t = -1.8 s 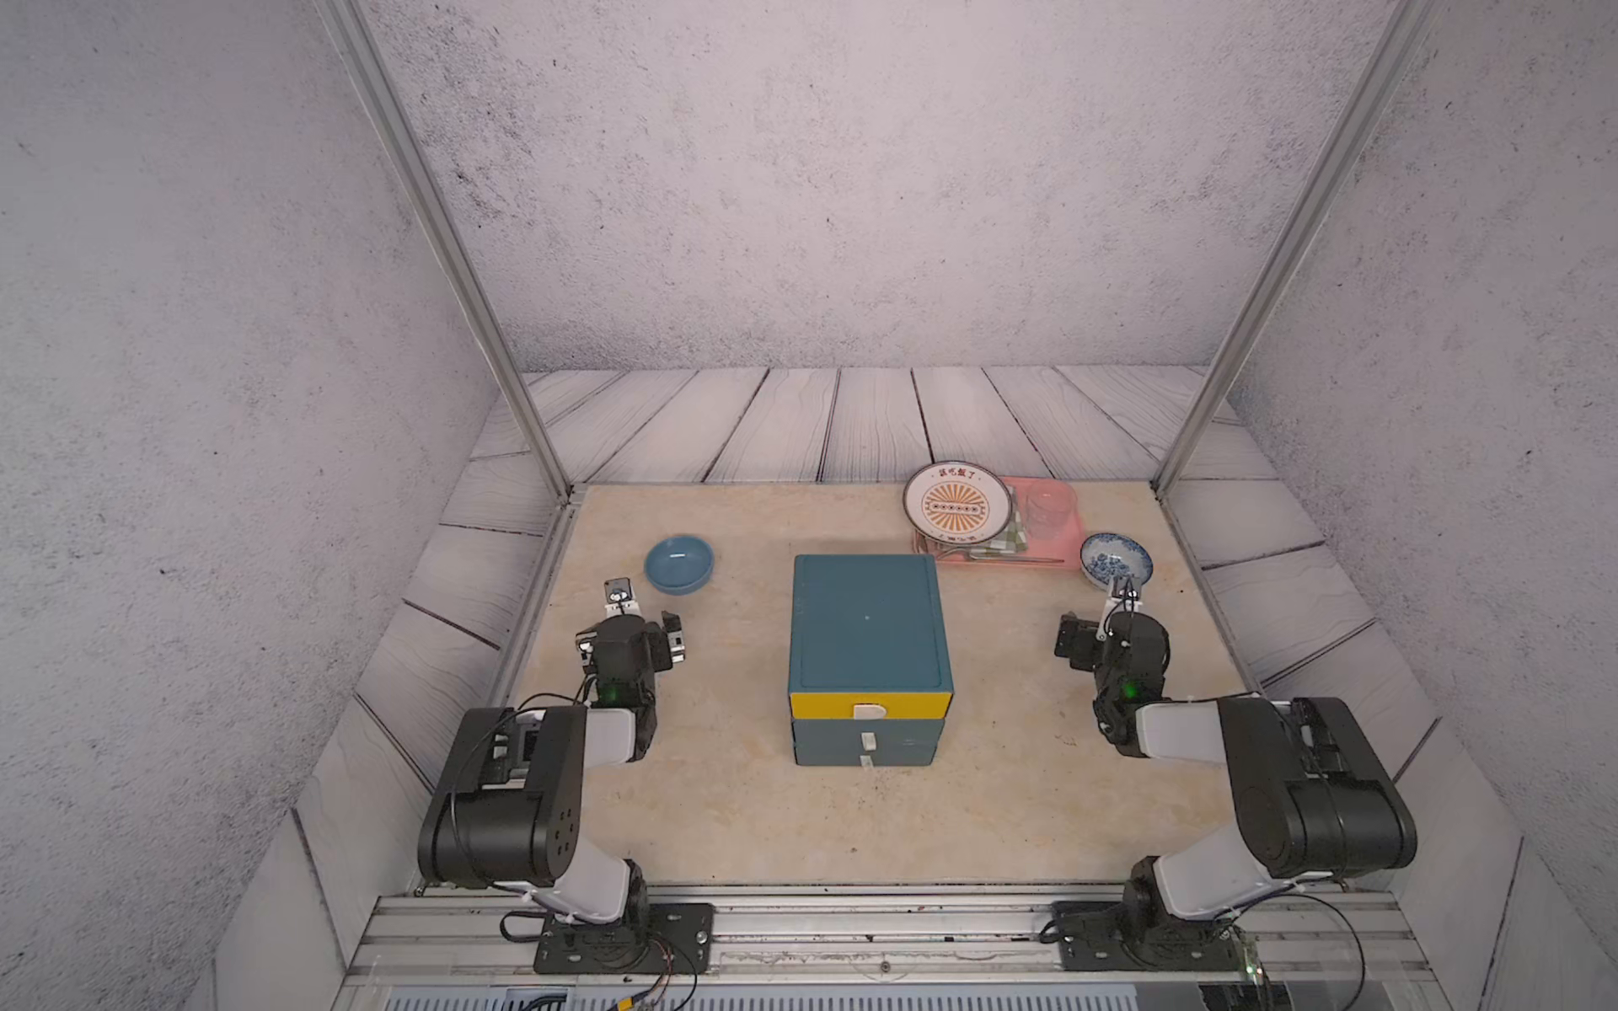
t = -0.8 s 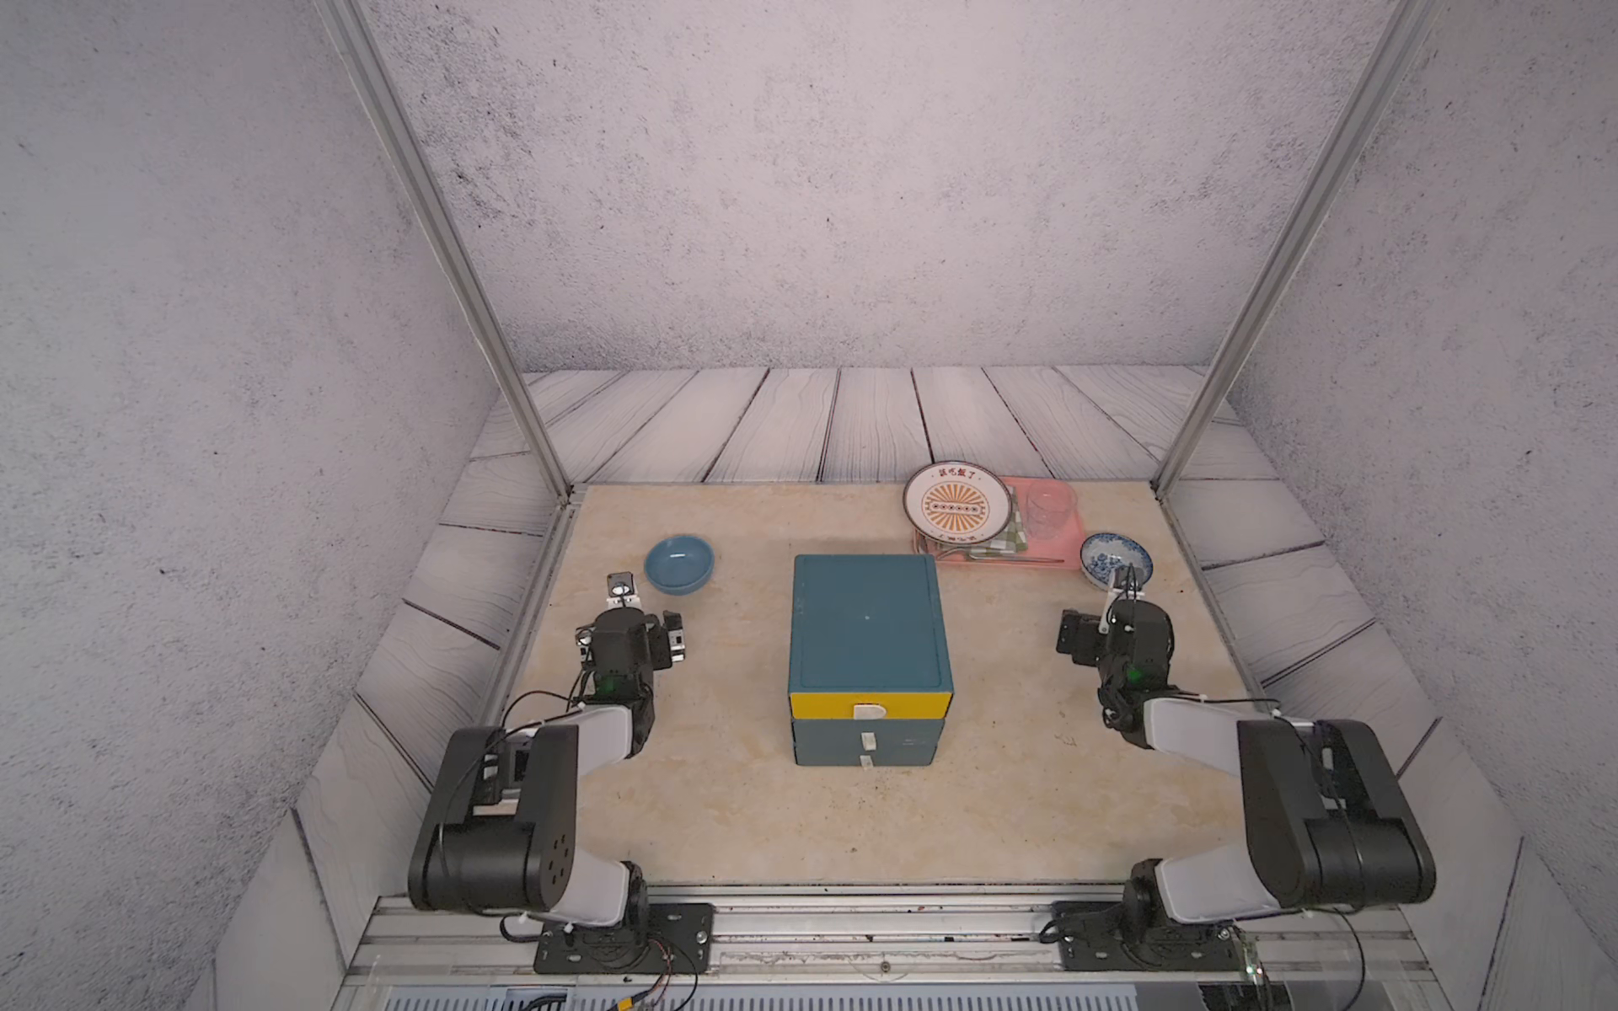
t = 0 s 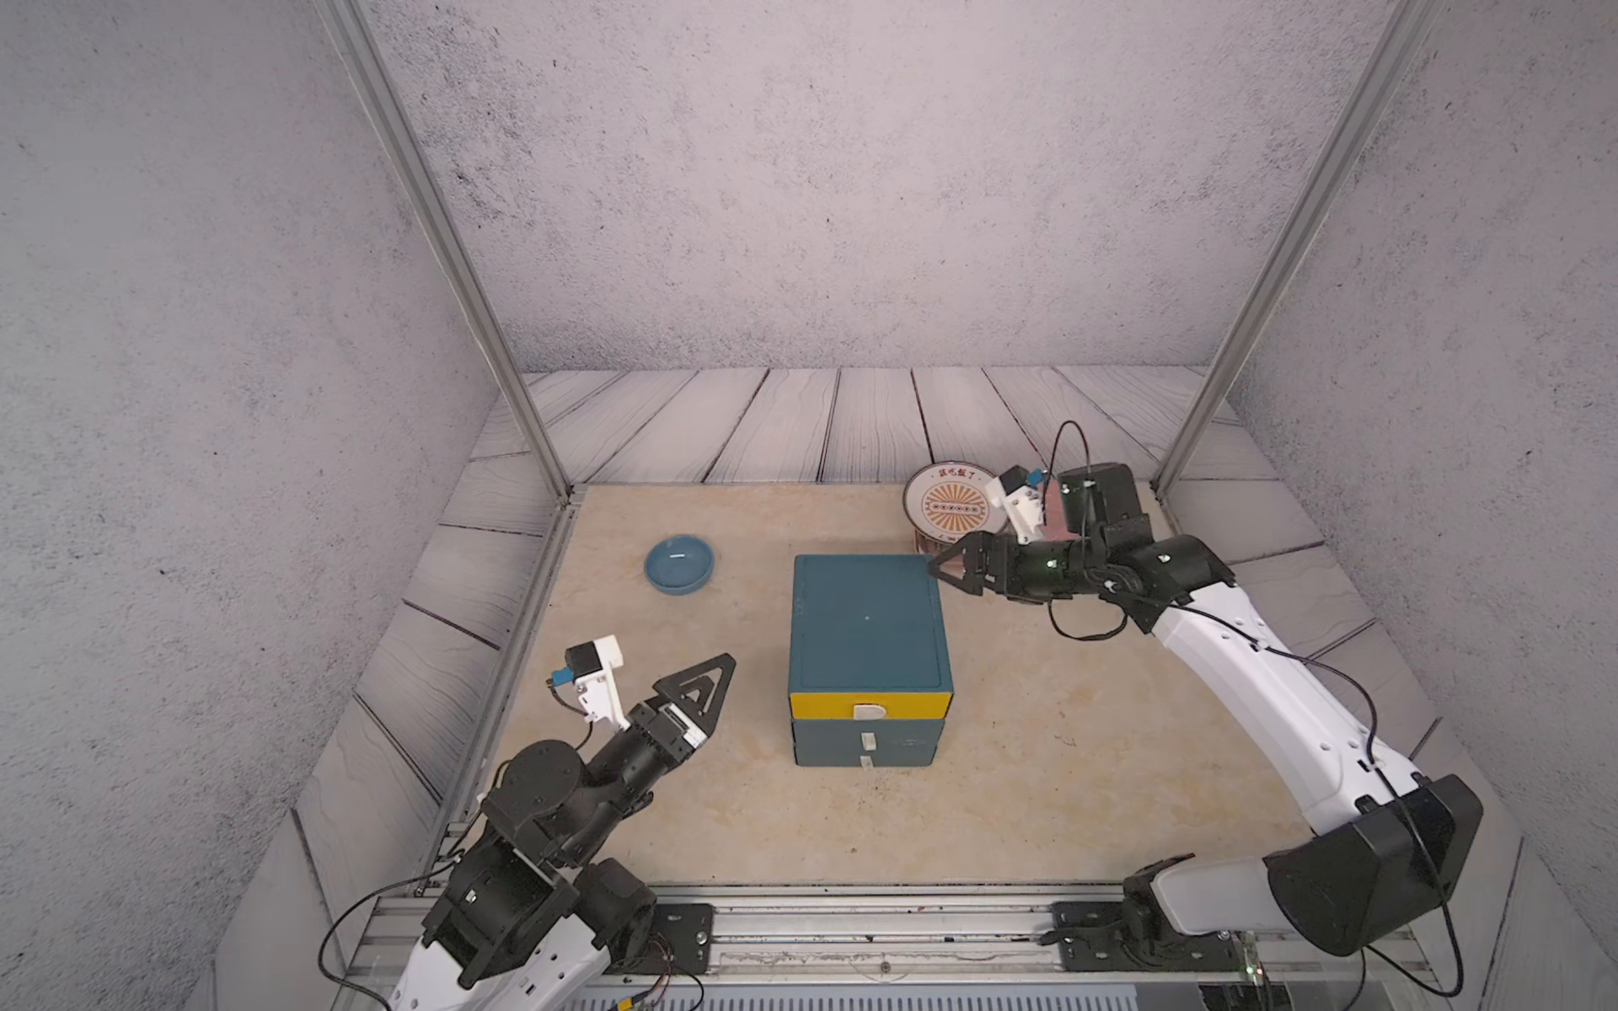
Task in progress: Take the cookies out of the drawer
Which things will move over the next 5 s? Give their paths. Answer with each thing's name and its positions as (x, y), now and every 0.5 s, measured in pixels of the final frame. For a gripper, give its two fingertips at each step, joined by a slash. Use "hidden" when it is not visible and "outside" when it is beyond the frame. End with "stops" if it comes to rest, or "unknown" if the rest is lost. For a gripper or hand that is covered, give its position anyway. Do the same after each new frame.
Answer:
teal drawer cabinet: (870, 655) (869, 652) (868, 649) (867, 635) (867, 623) (867, 622) (865, 621) (863, 620) (862, 618) stops
yellow drawer: (870, 703) (868, 700) (866, 697) (860, 678) (857, 662) stops
robot's left gripper: (710, 679)/(732, 657) (833, 735)/(884, 728) (808, 738)/(850, 716) (785, 693)/(814, 659) (800, 709)/(826, 673) (827, 711)/(848, 677) (835, 682)/(850, 653) stops
robot's right gripper: (931, 567)/(974, 577) (926, 636)/(968, 644) (924, 654)/(961, 661) (913, 654)/(947, 660) (906, 643)/(939, 649) (907, 641)/(937, 647) (909, 641)/(937, 646) (911, 638)/(932, 642) (912, 638)/(932, 642) (914, 633)/(929, 636) (912, 628)/(925, 631)

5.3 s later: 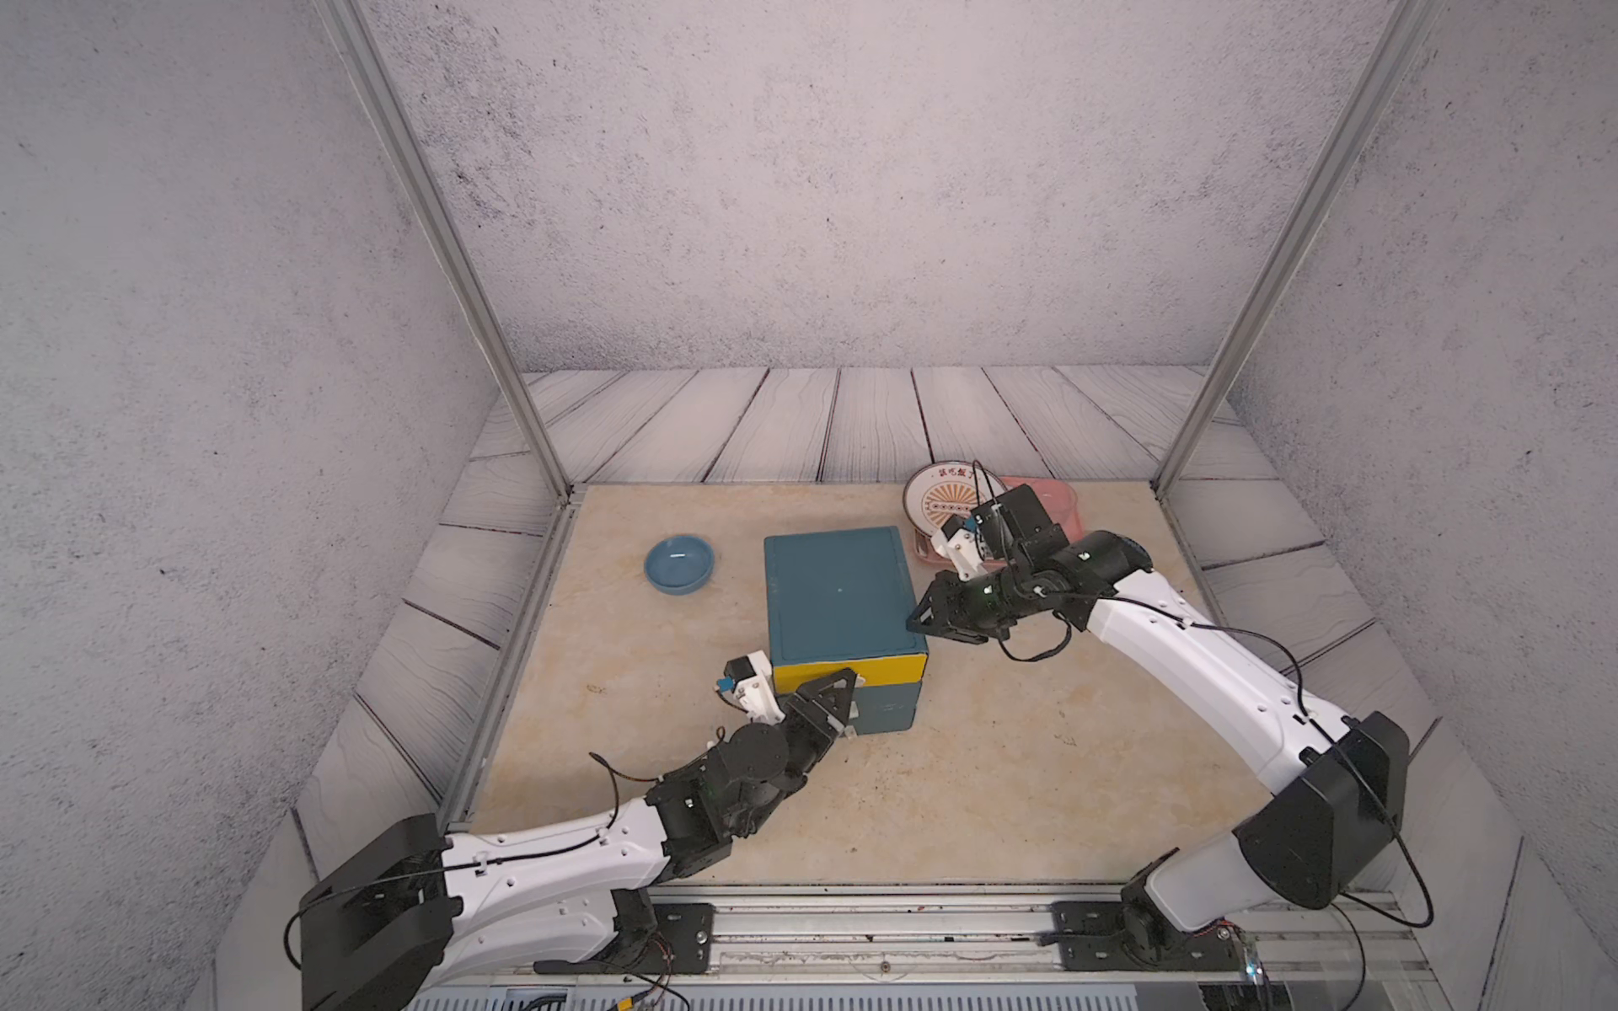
yellow drawer: (847, 667) (834, 687) (837, 700) (844, 715) (851, 730) (858, 739) stops
black cookie packet: hidden (819, 672) (822, 685) (827, 705) (833, 733) (838, 746) stops
black cookie packet: hidden (857, 670) (859, 682) (867, 705) (873, 733) (881, 746) stops
robot's left gripper: (841, 686)/(850, 673) (823, 708)/(830, 695) (830, 729)/(838, 717) (838, 758)/(845, 745) (844, 791)/(851, 778) (848, 805)/(860, 790) (839, 821)/(870, 793) (807, 793)/(853, 763) (683, 724)/(742, 693) (708, 737)/(772, 722) (739, 739)/(792, 727)
robot's right gripper: (909, 626)/(922, 630) (899, 638)/(912, 642) (900, 640)/(913, 644) (905, 642)/(919, 646) (908, 643)/(923, 647) (911, 644)/(927, 649) (915, 645)/(934, 650) (920, 640)/(949, 645) (923, 611)/(958, 614) (824, 728)/(866, 719) (836, 746)/(877, 737)

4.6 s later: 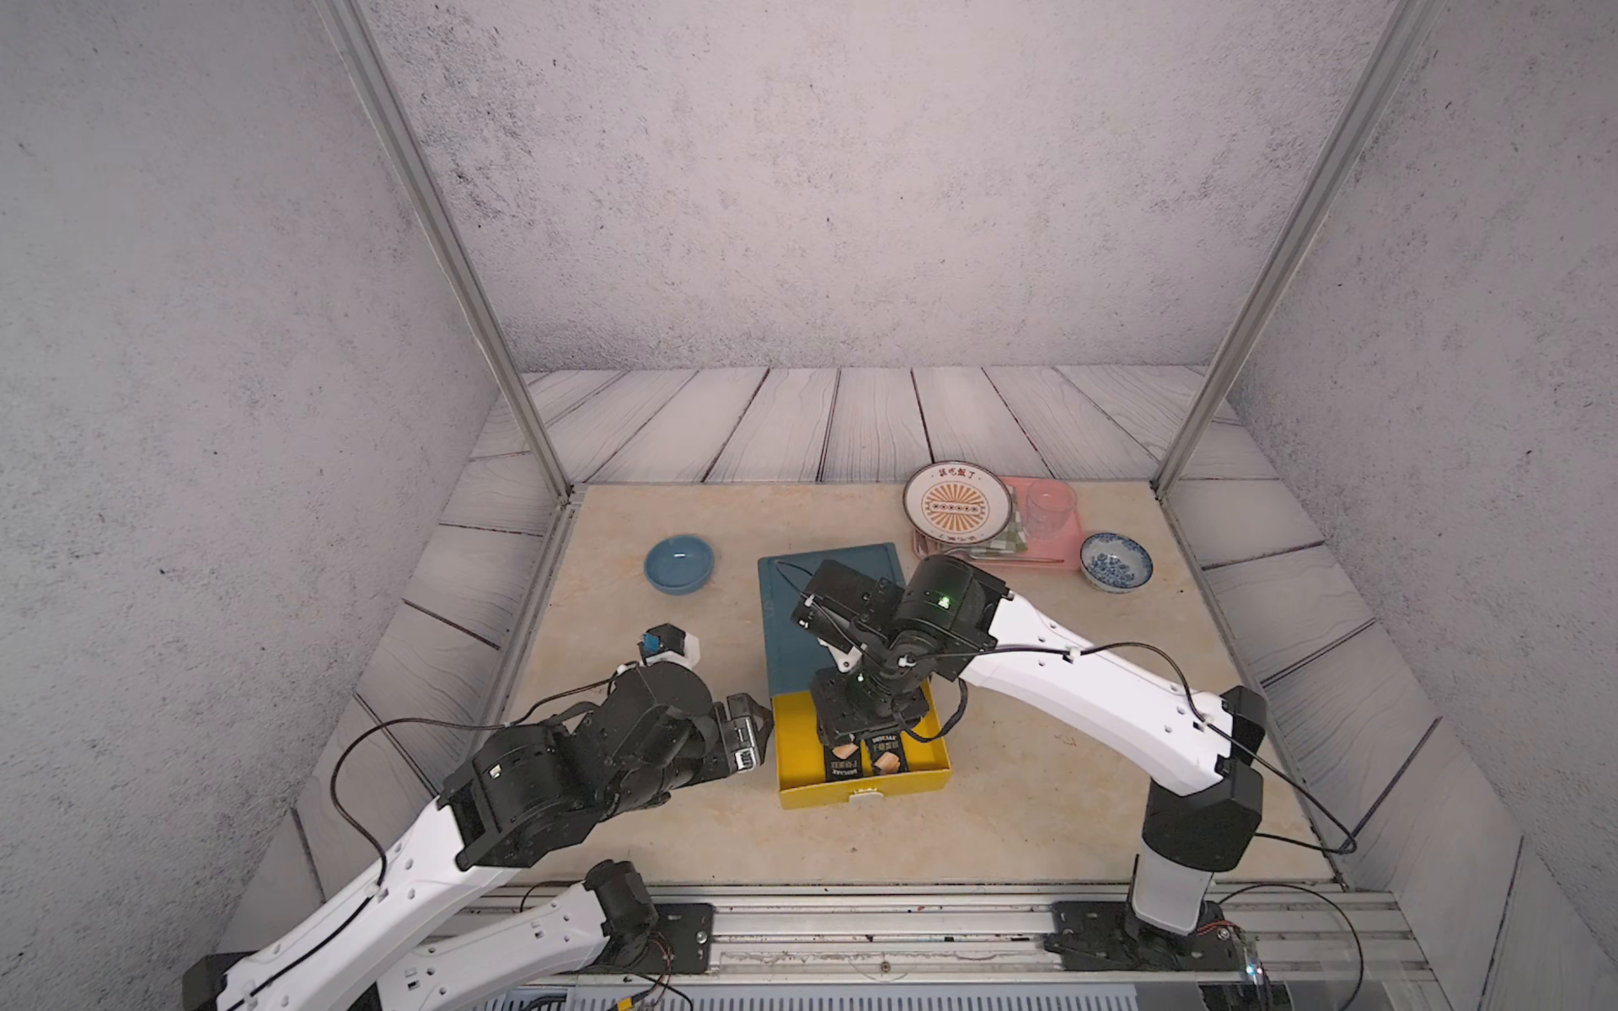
robot's left gripper: (711, 735)/(772, 720) (741, 740)/(793, 727) (742, 737)/(793, 723) (737, 741)/(789, 727) (737, 743)/(788, 728) (737, 742)/(788, 728) (738, 745)/(788, 731) (754, 744)/(807, 732) (780, 764)/(821, 756) (783, 769)/(814, 762) (785, 772)/(801, 769)
robot's right gripper: (822, 736)/(864, 726) (839, 746)/(879, 737) (842, 747)/(882, 738) (839, 747)/(878, 739) (843, 748)/(876, 741) (856, 737)/(857, 736) (850, 726)/(851, 726) (838, 721)/(865, 717) (847, 690)/(875, 685) (842, 636)/(871, 631) (820, 641)/(847, 635)

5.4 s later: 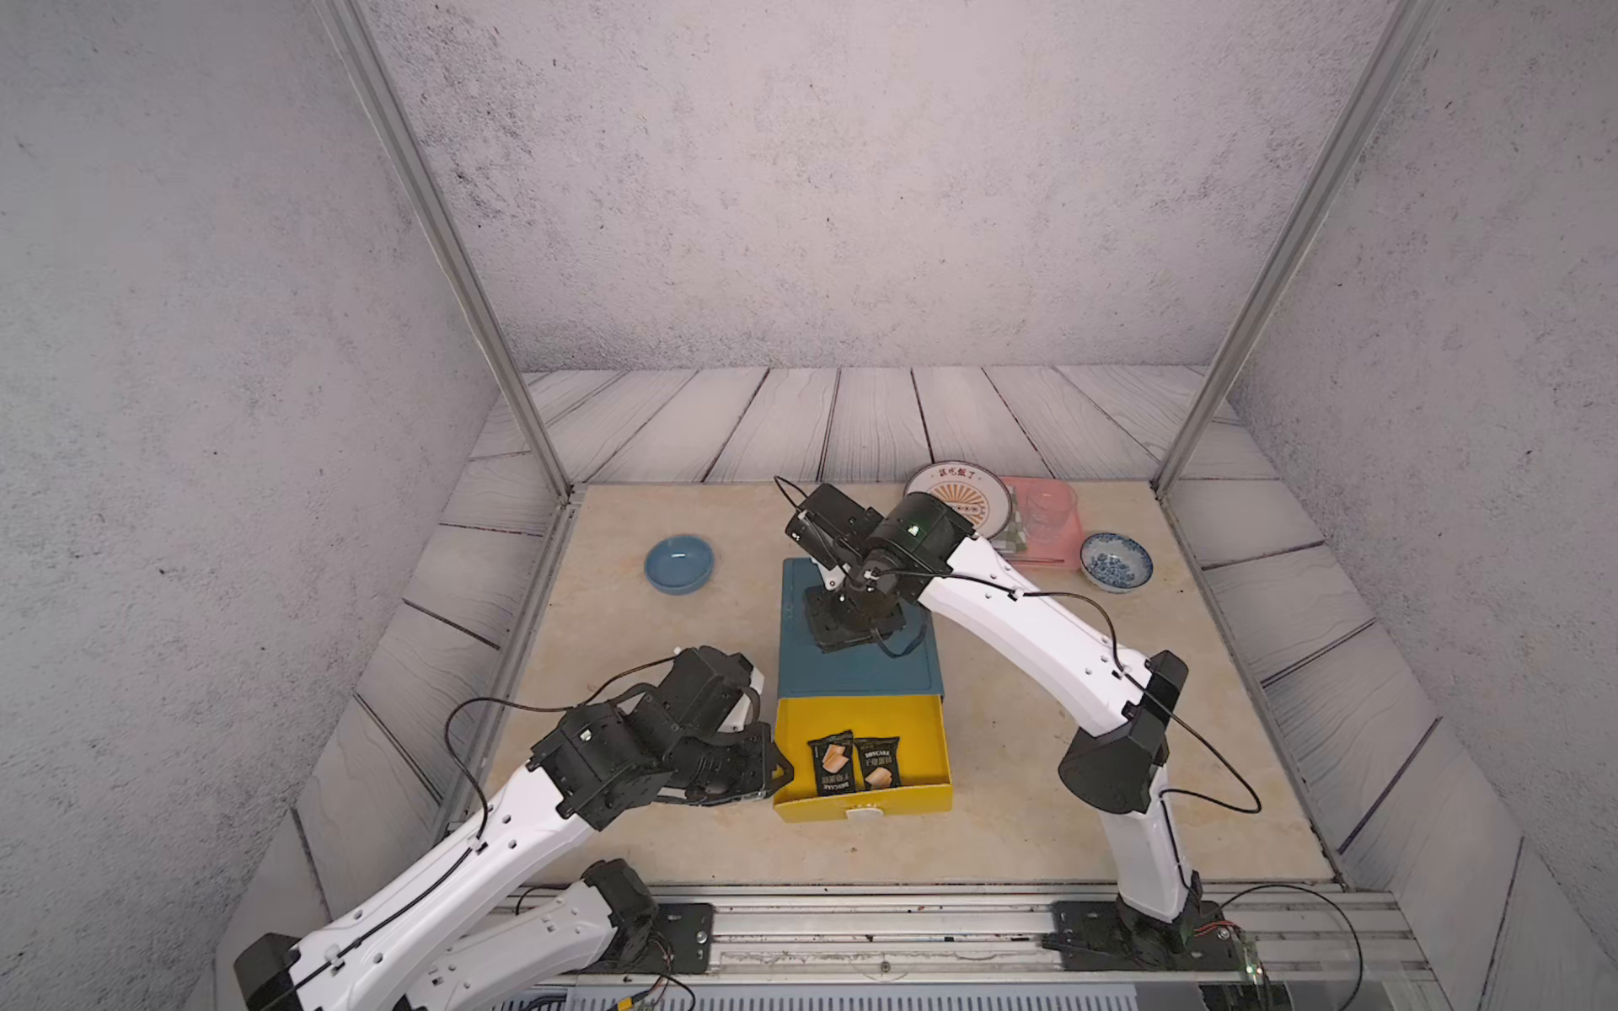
black cookie packet: (877, 763) (880, 770) (872, 784) (869, 786) (867, 786) (867, 786) (858, 785) stops
robot's right gripper: (818, 642)/(845, 636) (817, 637)/(842, 632) (825, 636)/(854, 632) (827, 726)/(873, 716) (837, 766)/(888, 762) (825, 773)/(877, 772) (825, 774)/(865, 772) (842, 768)/(845, 768) (849, 754)/(850, 754) (820, 751)/(850, 750) (806, 755)/(832, 753)

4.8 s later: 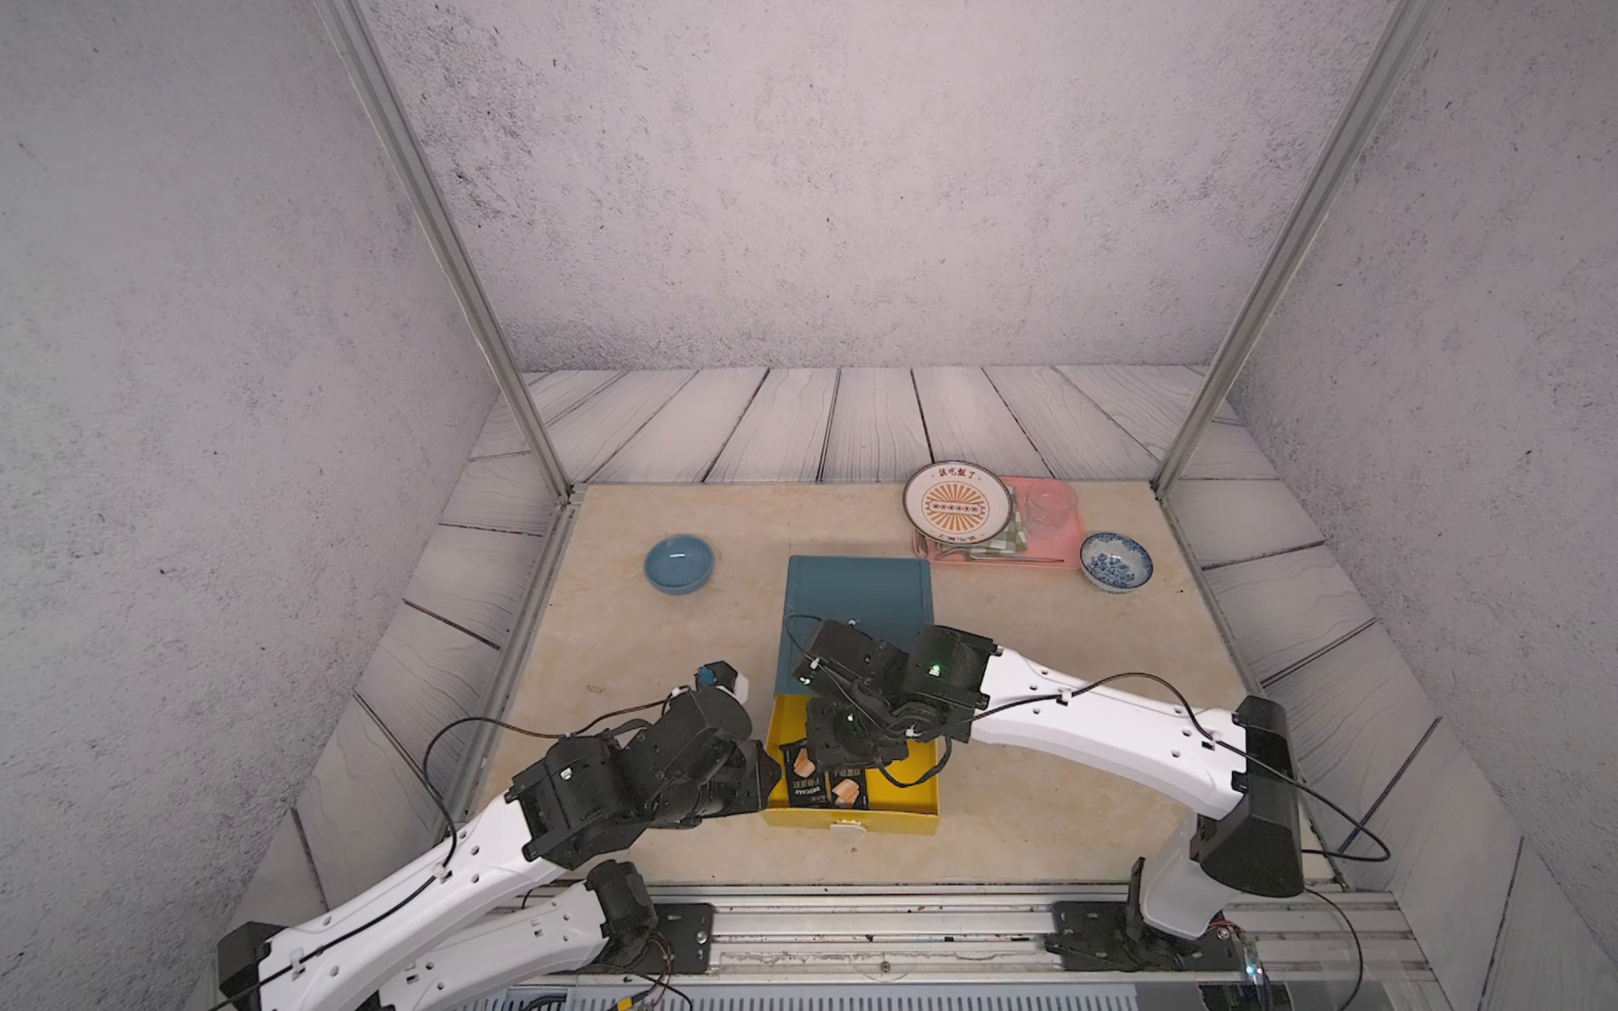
black cookie packet: (806, 771) (806, 773) (813, 769) (847, 734) (959, 659) (1036, 680) (1036, 695) (1036, 695) (1036, 695) (1036, 695) hidden
robot's right gripper: (809, 754)/(837, 753) (807, 758)/(827, 755) (817, 751)/(817, 751) (838, 731)/(839, 731) (975, 635)/(976, 635) (1051, 669)/(1052, 669) (1037, 650)/(1062, 662) (938, 660)/(963, 662) (900, 718)/(927, 716) (875, 756)/(899, 753) (872, 758)/(896, 756)

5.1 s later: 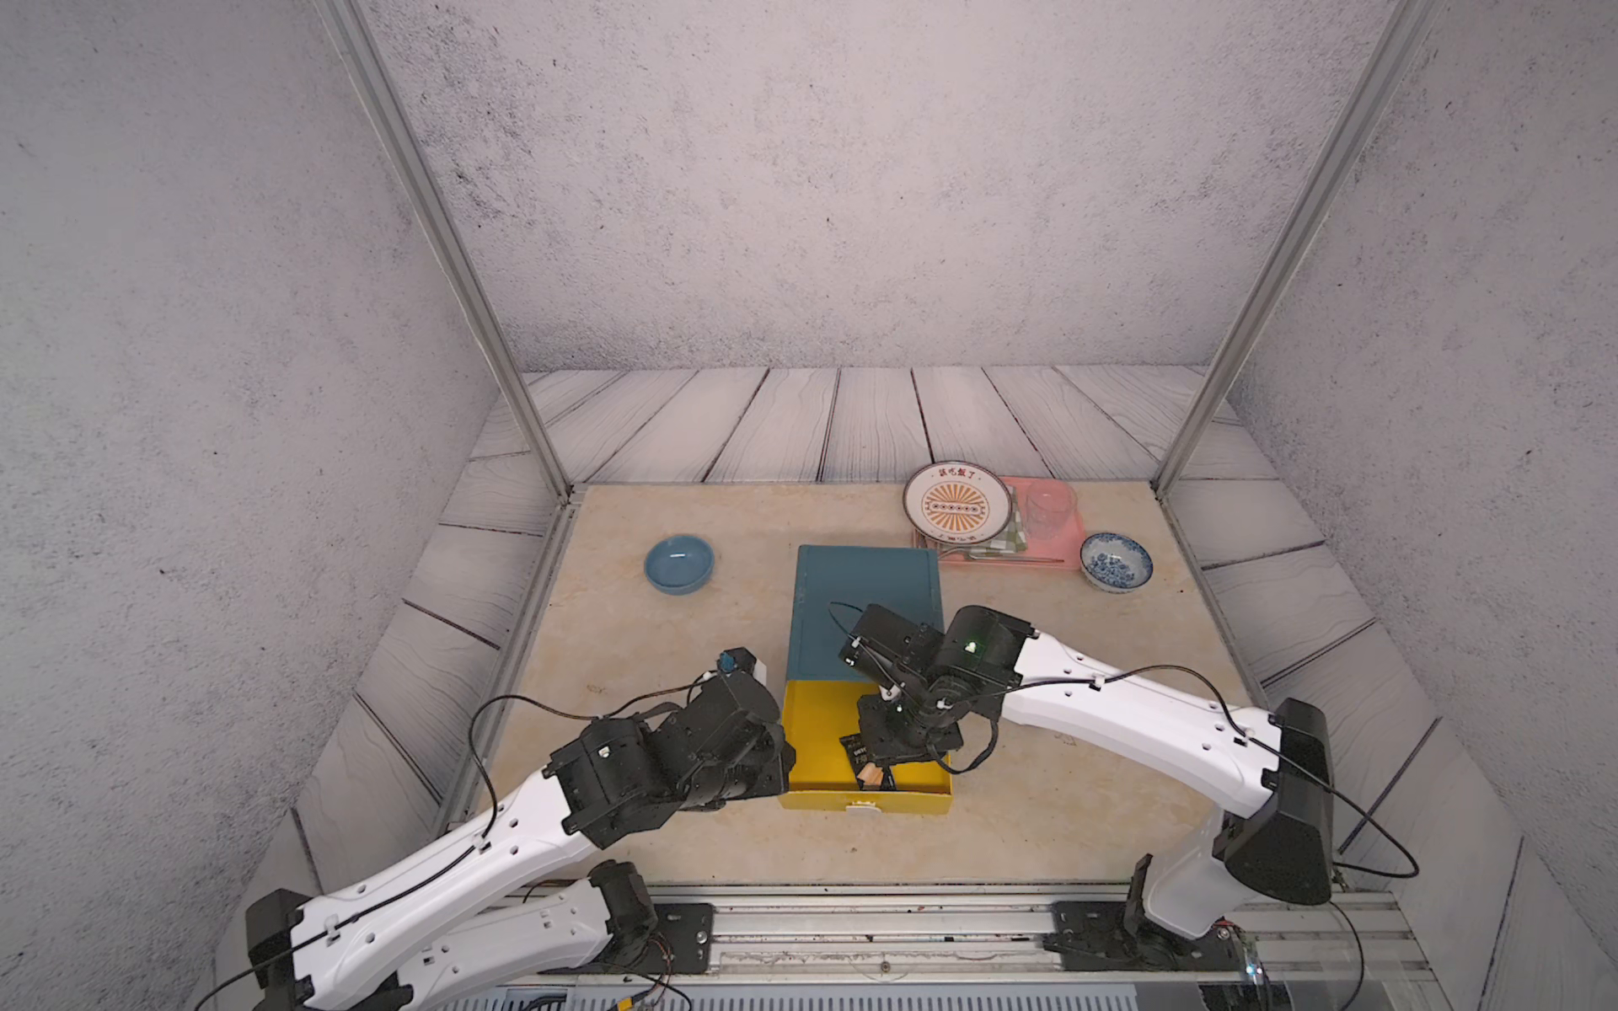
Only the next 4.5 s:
black cookie packet: (867, 761) (865, 761) (872, 745) (899, 700) (976, 645) (1011, 637) (1001, 660) stops
robot's left gripper: (784, 757)/(793, 756) (784, 758)/(794, 757) (787, 755)/(796, 754) (788, 755)/(797, 754) (792, 751)/(801, 750) (790, 749)/(800, 748) (789, 747)/(799, 746) (786, 741)/(796, 740) (785, 737)/(798, 735) (762, 730)/(806, 724)
robot's right gripper: (869, 757)/(893, 754) (875, 750)/(876, 750) (881, 733)/(882, 733) (895, 705)/(896, 705) (1019, 607)/(1020, 607) (1024, 629)/(1025, 630) (1005, 630)/(1024, 642) (994, 556)/(1016, 566) (937, 618)/(963, 619) (925, 625)/(951, 624)

